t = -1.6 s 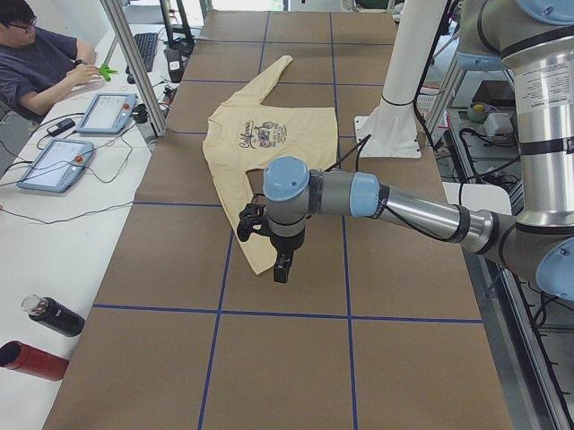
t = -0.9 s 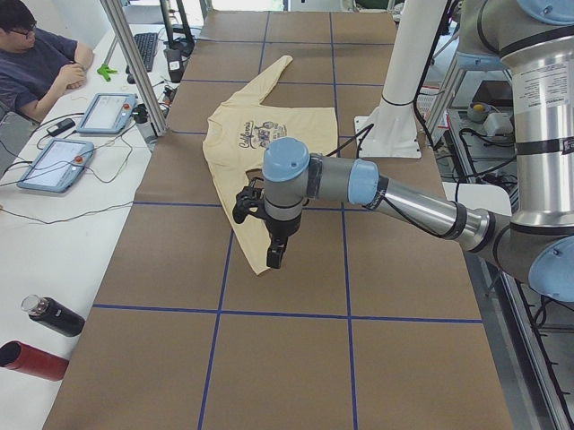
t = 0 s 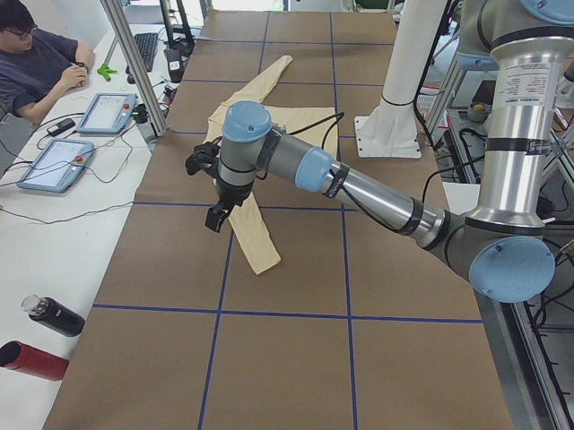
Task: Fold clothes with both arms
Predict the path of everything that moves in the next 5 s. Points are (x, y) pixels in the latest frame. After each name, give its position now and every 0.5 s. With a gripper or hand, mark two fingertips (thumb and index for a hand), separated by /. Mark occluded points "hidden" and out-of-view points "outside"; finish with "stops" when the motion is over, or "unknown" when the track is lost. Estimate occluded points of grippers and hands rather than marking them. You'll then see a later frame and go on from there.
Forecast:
robot's right gripper: (299, 2)/outside (295, 13)/(293, 7) (283, 34)/(283, 28) (282, 49)/(284, 45) (292, 50)/(293, 45) (287, 56)/(288, 51) (287, 59)/(288, 54) (287, 60)/(287, 56) (286, 60)/(287, 58) (285, 57)/(285, 57) (275, 46)/(275, 46)

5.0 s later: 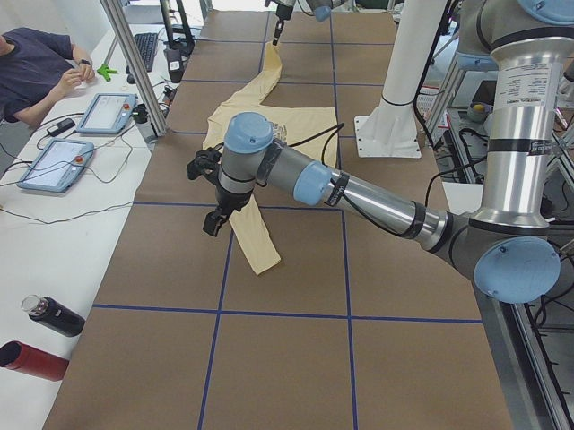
hand on the right: (82, 75)/(88, 82) (78, 71)/(83, 77) (74, 67)/(77, 73) (75, 67)/(79, 73) (77, 69)/(82, 74) (79, 70)/(85, 75) stops
robot's left gripper: (214, 233)/(236, 211) (214, 234)/(236, 211) (214, 235)/(236, 212) (214, 236)/(236, 213) (214, 236)/(236, 213) (214, 236)/(236, 213) (215, 236)/(236, 213) (219, 243)/(239, 221) (236, 253)/(251, 230) (251, 270)/(263, 246) (252, 278)/(261, 254)
robot's right gripper: (274, 46)/(274, 45) (261, 51)/(261, 51) (245, 76)/(245, 76) (227, 107)/(227, 107) (239, 135)/(239, 135) (241, 143)/(241, 141) (236, 143)/(240, 131) (232, 121)/(236, 107) (241, 78)/(242, 67) (257, 45)/(254, 35) (266, 35)/(262, 26)

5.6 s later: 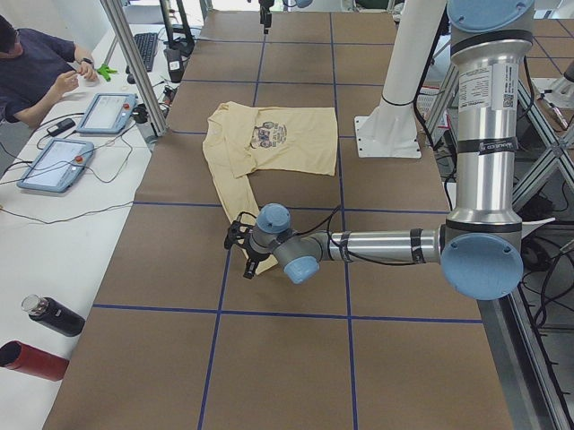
yellow long-sleeved shirt: (262, 154) (262, 154) (262, 154) (262, 154) (262, 154) (262, 154) (262, 154) (262, 152) (262, 149) (264, 145) (264, 140)
robot's left gripper: (247, 274)/(254, 256) (251, 273)/(257, 259) (255, 274)/(260, 261) (255, 275)/(260, 263) (255, 276)/(260, 264) (256, 276)/(259, 266) (257, 267)/(257, 267) (260, 238)/(260, 238) (250, 170)/(250, 170) (247, 120)/(248, 120) (238, 89)/(238, 89)

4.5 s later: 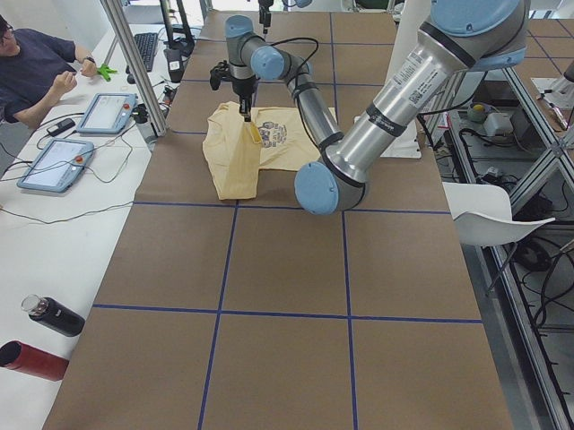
robot's left gripper: (248, 122)/(248, 122) (238, 90)/(238, 90) (250, 89)/(250, 89) (255, 94)/(255, 94) (256, 95)/(253, 85) (266, 107)/(266, 91) (282, 134)/(285, 116) (298, 151)/(302, 134) (317, 166)/(318, 150) (326, 177)/(325, 162) (328, 176)/(327, 166)
robot's right gripper: (266, 34)/(262, 25) (266, 34)/(262, 25) (266, 34)/(262, 25) (265, 34)/(262, 25) (265, 34)/(262, 25) (266, 42)/(265, 34) (283, 59)/(284, 50) (310, 77)/(311, 67) (323, 88)/(324, 78) stops

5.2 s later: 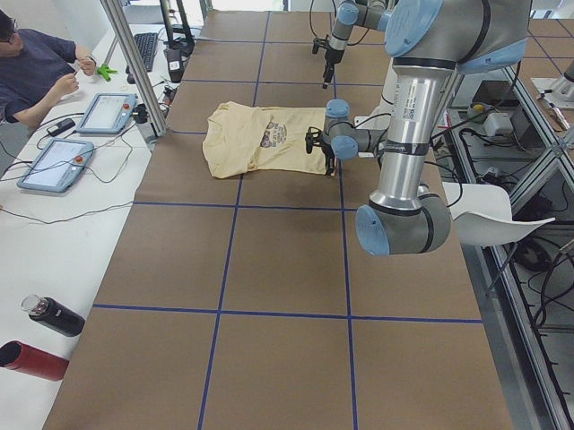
robot's left gripper: (328, 175)/(327, 167) (328, 174)/(328, 167) (329, 175)/(329, 168) (330, 173)/(330, 170) (332, 166)/(332, 166) (333, 165)/(333, 164) (334, 165)/(334, 164) (334, 164)/(333, 164) (333, 164)/(333, 164) (333, 163)/(333, 163) (339, 154)/(339, 153)
robot's right gripper: (324, 89)/(325, 79) (324, 89)/(325, 79) (324, 89)/(325, 79) (324, 89)/(325, 79) (326, 93)/(326, 83) (329, 103)/(329, 93) (332, 109)/(332, 101) (332, 111)/(332, 105) (332, 111)/(332, 108) (332, 109)/(332, 109) (331, 100)/(331, 100)

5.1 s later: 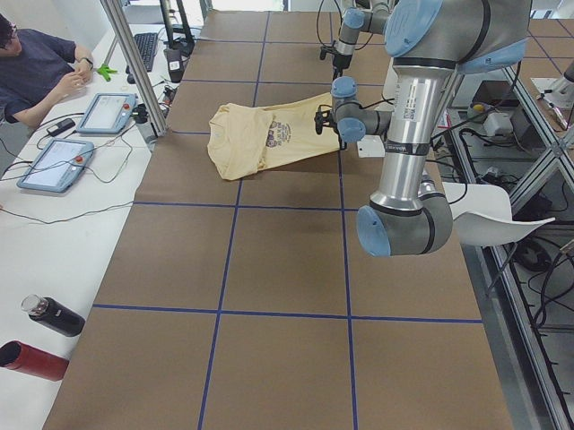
yellow long-sleeved shirt: (272, 135) (293, 129) (290, 132) (284, 136) (279, 139) stops
robot's left gripper: (343, 149)/(343, 148) (359, 126)/(359, 126) (345, 132)/(345, 131) (305, 137)/(305, 136) (285, 134)/(285, 134) (268, 143)/(268, 143) (258, 157)/(258, 157) (251, 160)/(251, 158) (253, 157)/(254, 144) (279, 163)/(281, 145) (307, 169)/(307, 151)
robot's right gripper: (333, 94)/(333, 93) (354, 67)/(354, 66) (333, 77)/(333, 77) (301, 78)/(301, 78) (283, 77)/(283, 77) (268, 88)/(268, 88) (259, 96)/(259, 96) (256, 95)/(256, 95) (251, 92)/(255, 86) (250, 86)/(255, 76) (250, 84)/(254, 75)

